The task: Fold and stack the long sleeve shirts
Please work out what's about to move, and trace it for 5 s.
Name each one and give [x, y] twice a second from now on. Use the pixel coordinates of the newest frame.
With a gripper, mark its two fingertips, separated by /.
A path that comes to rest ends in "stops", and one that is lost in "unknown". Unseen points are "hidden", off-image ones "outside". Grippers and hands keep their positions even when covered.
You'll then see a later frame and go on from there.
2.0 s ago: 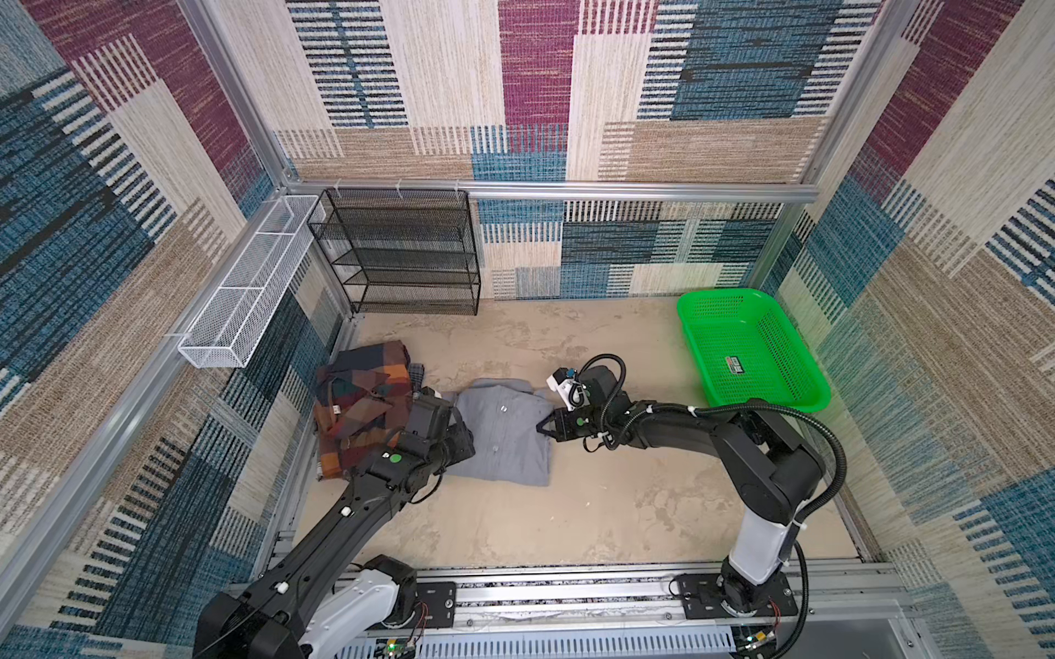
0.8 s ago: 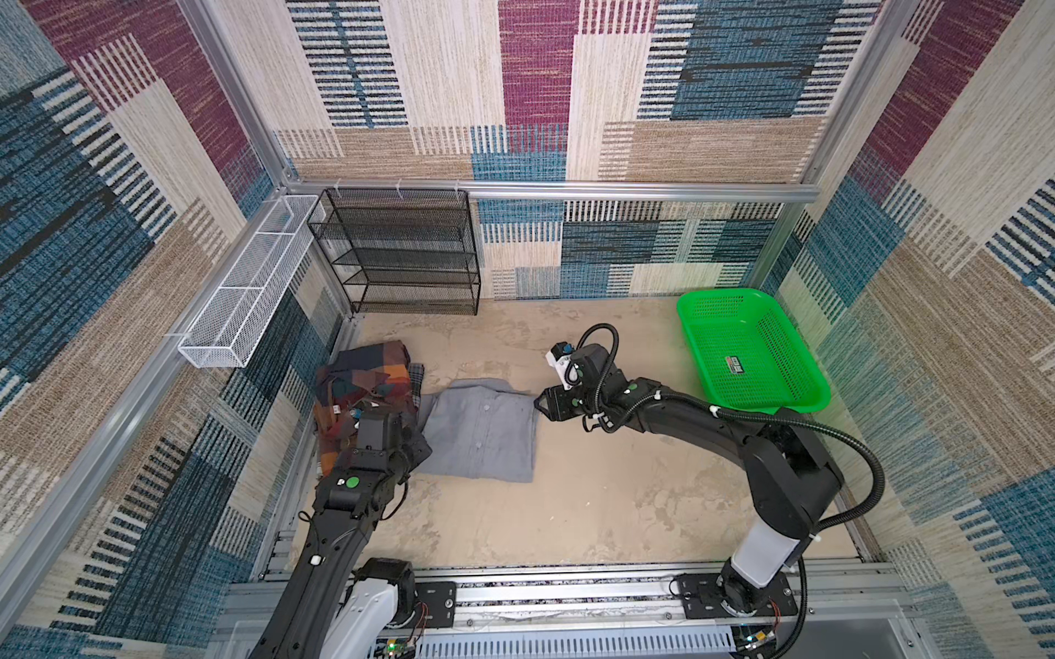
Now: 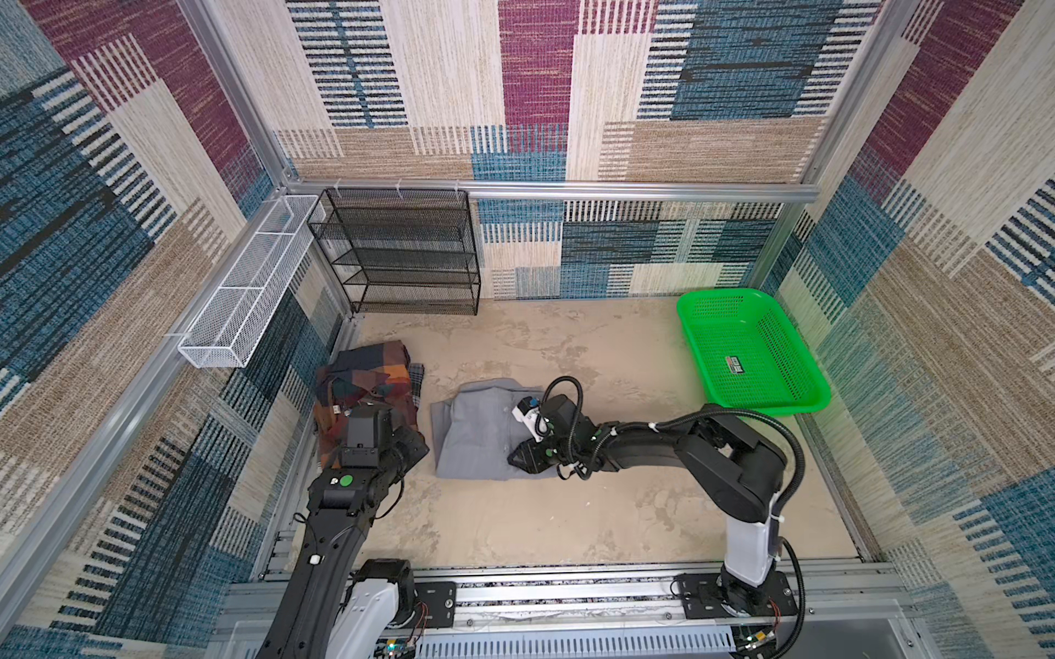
grey folded shirt: [493, 430] [565, 455] [565, 455] [562, 456] [558, 457] [548, 467] [534, 483] [524, 494] [519, 478] [540, 457] [556, 442]
robot's left gripper: [408, 449]/[422, 436] [457, 451]/[475, 437] [503, 446]/[525, 435] [518, 440]/[530, 434] [524, 434]/[525, 433] [503, 456]/[504, 455] [479, 479]/[480, 478] [472, 501]/[474, 500] [483, 492]/[484, 491] [479, 478]/[497, 471] [473, 471]/[491, 462]
robot's right gripper: [513, 464]/[522, 460] [563, 470]/[583, 459] [599, 433]/[625, 431] [607, 443]/[631, 444] [600, 447]/[614, 448] [594, 442]/[602, 441] [558, 448]/[569, 443] [517, 482]/[530, 474] [531, 464]/[543, 459] [565, 432]/[581, 427] [528, 436]/[553, 422]

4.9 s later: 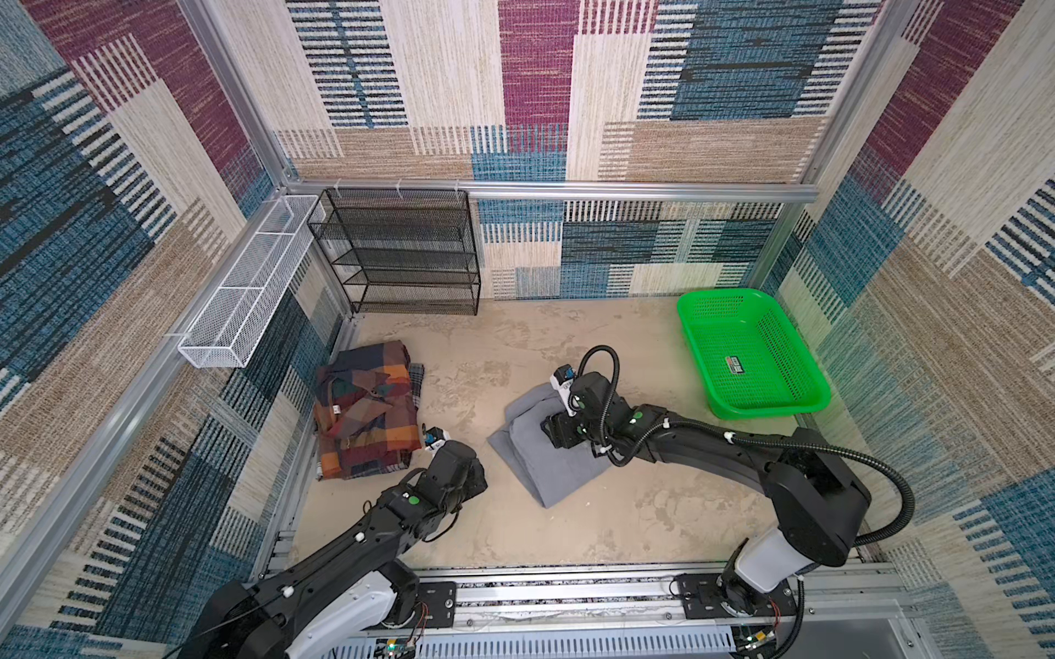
grey folded shirt: [556, 442] [559, 442] [565, 442] [564, 442] [561, 445] [554, 460] [546, 474] stops
robot's left gripper: [465, 477]/[483, 468] [478, 462]/[492, 454] [490, 450]/[501, 443] [497, 447]/[504, 442] [498, 447]/[503, 444] [500, 448]/[502, 446] [486, 454]/[496, 446] [464, 465]/[482, 450] [482, 458]/[499, 443] [480, 456]/[501, 438] [501, 445]/[502, 444]
robot's right gripper: [541, 427]/[565, 416] [523, 455]/[548, 437] [522, 471]/[544, 452] [528, 469]/[536, 461] [521, 464]/[521, 464] [505, 477]/[505, 476] [491, 486]/[495, 483] [497, 477]/[512, 462] [543, 453]/[560, 443] [532, 467]/[547, 458] [528, 469]/[542, 459]

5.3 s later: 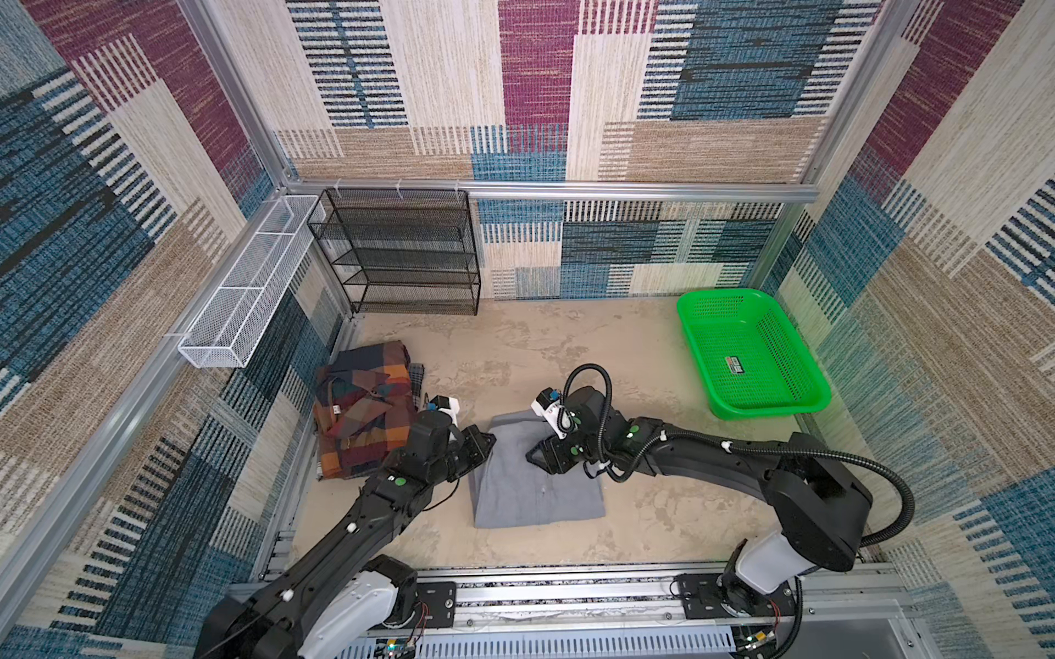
grey folded shirt: [534, 471] [516, 494] [538, 483] [560, 472] [572, 461] [550, 452] [527, 443] stops
robot's left gripper: [492, 439]/[493, 438] [460, 487]/[461, 486] [449, 511]/[462, 501] [459, 490]/[476, 480] [492, 455]/[509, 449] [487, 454]/[504, 448] [474, 463]/[493, 457] [484, 473]/[504, 466] [505, 453]/[526, 445] [511, 454]/[530, 446] [518, 456]/[536, 448]
robot's right gripper: [527, 459]/[542, 449] [527, 471]/[541, 463] [528, 466]/[543, 458] [588, 452]/[607, 454] [627, 456]/[652, 467] [564, 501]/[586, 507] [517, 500]/[546, 497] [569, 437]/[596, 436] [566, 423]/[589, 423] [556, 429]/[571, 427] [545, 437]/[557, 439]

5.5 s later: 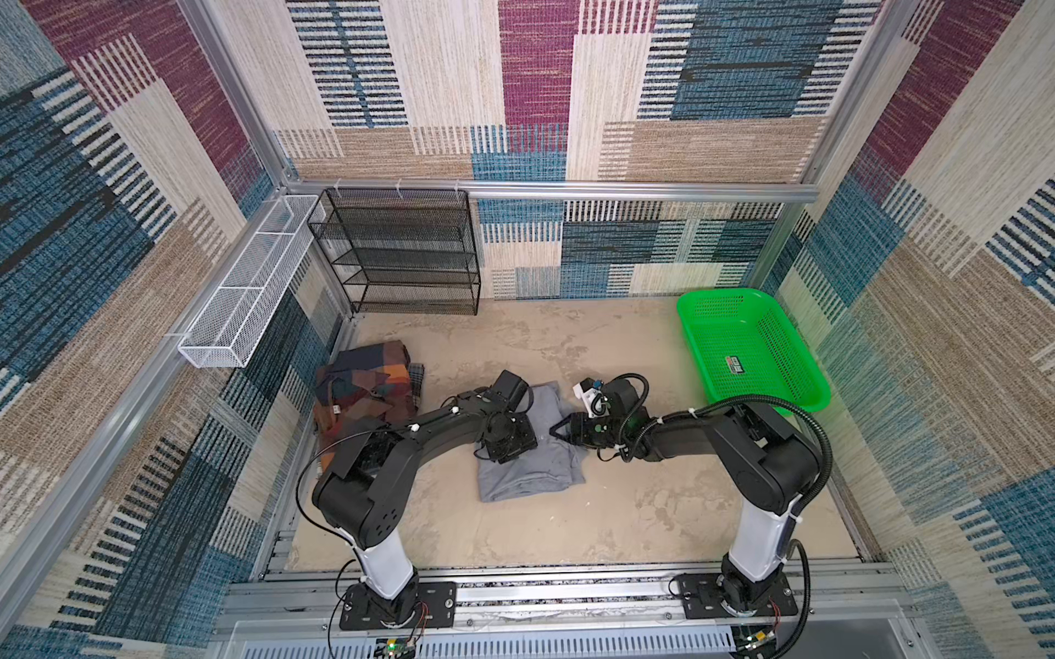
grey folded shirt: [527, 442] [536, 436] [545, 431] [588, 420] [628, 423] [593, 428] [532, 438] stops
robot's left gripper: [519, 456]/[536, 448] [522, 456]/[539, 447] [519, 439]/[539, 428] [478, 406]/[501, 390] [478, 422]/[499, 406] [471, 452]/[487, 436] [452, 472]/[470, 459] [441, 483]/[462, 470] [446, 489]/[467, 476] stops
robot's right gripper: [551, 432]/[561, 434] [551, 427]/[552, 427] [566, 424]/[568, 424] [596, 396]/[598, 396] [641, 391]/[644, 390] [568, 413]/[570, 412] [491, 456]/[502, 445] [474, 454]/[498, 436] [500, 418]/[515, 412] [492, 463]/[503, 457] [508, 411]/[521, 407]

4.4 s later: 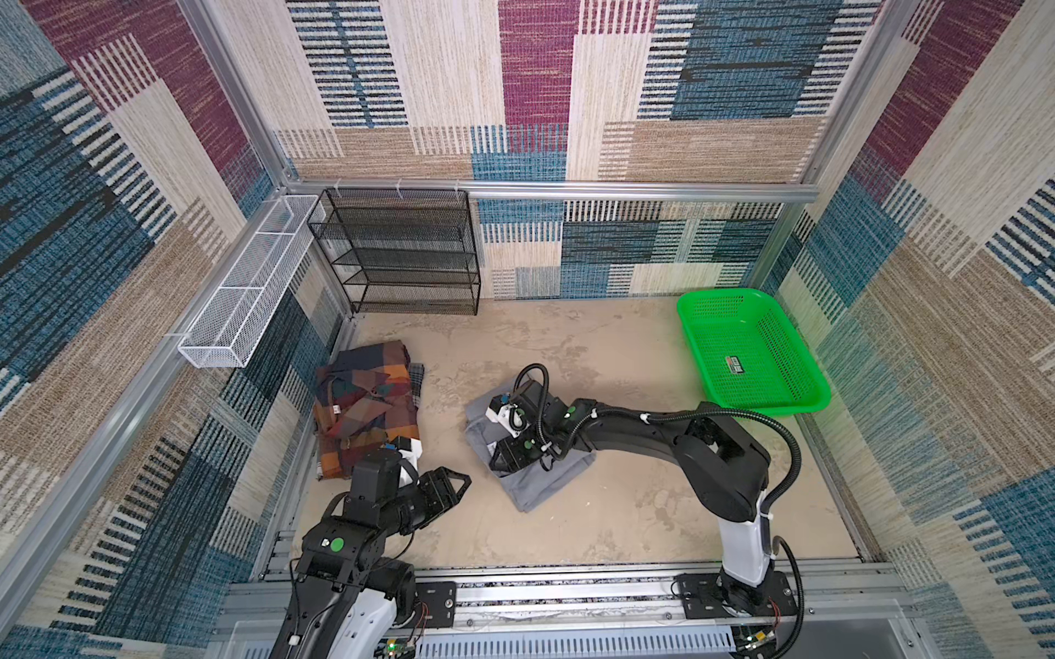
grey folded shirt: [529, 442] [529, 442] [524, 456] [520, 465] [522, 473] [519, 485] [510, 494] [507, 494] [504, 494] [499, 491] [456, 446]
robot's left gripper: [450, 494]/[469, 479] [451, 492]/[470, 477] [452, 496]/[470, 481] [457, 485]/[475, 469] [482, 459]/[501, 446] [471, 479]/[492, 466] [448, 489]/[482, 473] [447, 510]/[480, 492] [469, 505]/[493, 491] [482, 496]/[485, 494] [451, 438]/[454, 436]
robot's right gripper: [492, 464]/[503, 458] [509, 407]/[522, 402] [496, 464]/[509, 458] [506, 420]/[530, 408] [547, 438]/[561, 433] [552, 488]/[572, 483] [554, 487]/[578, 486] [544, 487]/[565, 487] [534, 492]/[549, 491] [524, 492]/[524, 492] [478, 442]/[480, 442]

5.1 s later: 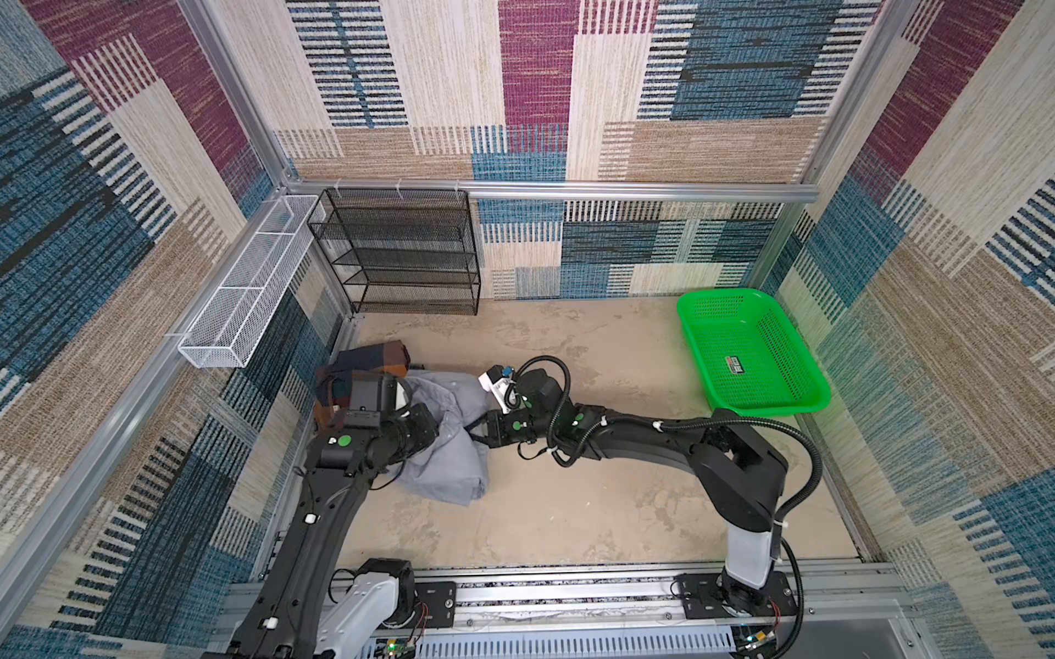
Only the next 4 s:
grey folded shirt: [445, 435] [393, 418] [367, 411] [358, 410] [349, 414] [340, 414] [338, 414] [344, 405] [356, 392]
robot's left gripper: [432, 428]/[435, 426] [344, 414]/[348, 412] [328, 417]/[331, 414] [321, 405]/[353, 370] [318, 410]/[356, 376] [362, 430]/[403, 408] [366, 439]/[406, 418] [371, 412]/[410, 399] [395, 398]/[435, 394]
robot's right gripper: [464, 434]/[466, 433] [385, 400]/[386, 400] [394, 400]/[403, 397] [400, 396]/[416, 389] [417, 353]/[437, 341] [533, 347]/[568, 329] [674, 381]/[719, 383] [688, 384]/[730, 388] [689, 383]/[732, 388]

